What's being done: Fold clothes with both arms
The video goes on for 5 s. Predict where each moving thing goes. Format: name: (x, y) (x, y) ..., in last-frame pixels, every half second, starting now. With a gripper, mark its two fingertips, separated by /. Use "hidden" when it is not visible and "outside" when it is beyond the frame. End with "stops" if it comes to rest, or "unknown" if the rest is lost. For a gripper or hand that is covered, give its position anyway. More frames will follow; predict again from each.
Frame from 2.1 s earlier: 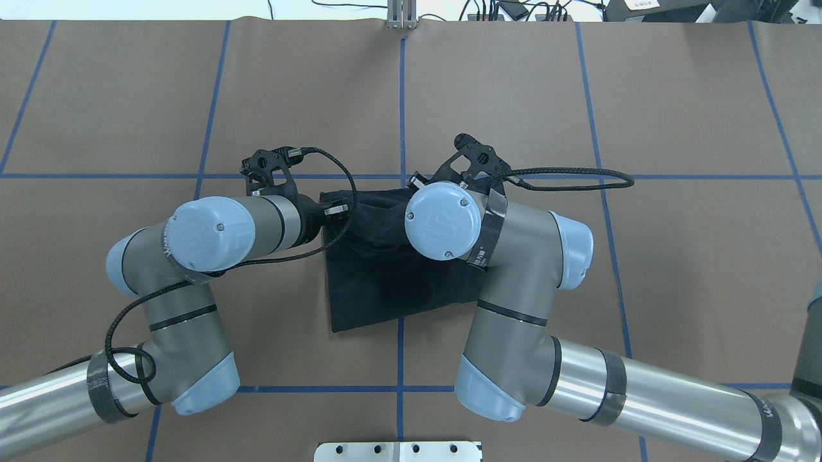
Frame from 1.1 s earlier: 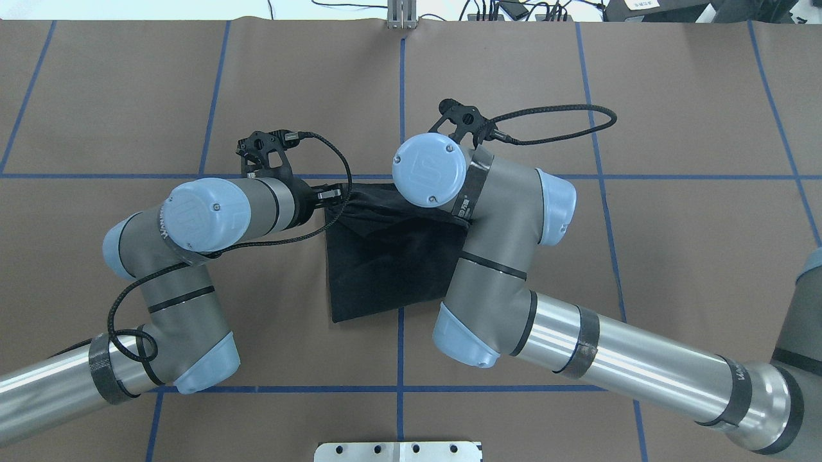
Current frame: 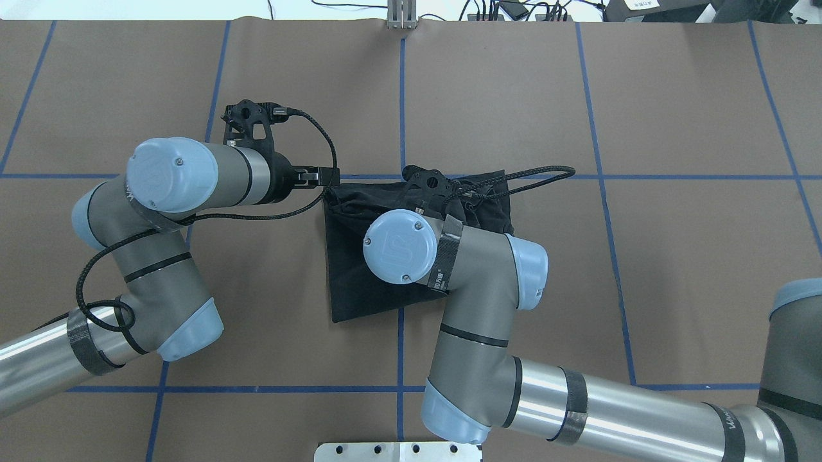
robot's left gripper: (290, 178)/(335, 177) (291, 178)/(336, 177) (290, 178)/(336, 177) (291, 182)/(337, 181) (250, 175)/(299, 183) (138, 141)/(192, 160) (3, 139)/(57, 155) outside outside outside outside
robot's right gripper: (409, 231)/(425, 238) (433, 202)/(433, 202) (429, 154)/(429, 154) (420, 130)/(424, 131) (441, 117)/(480, 126) (583, 135)/(640, 135) (756, 155)/(816, 145) outside outside outside outside

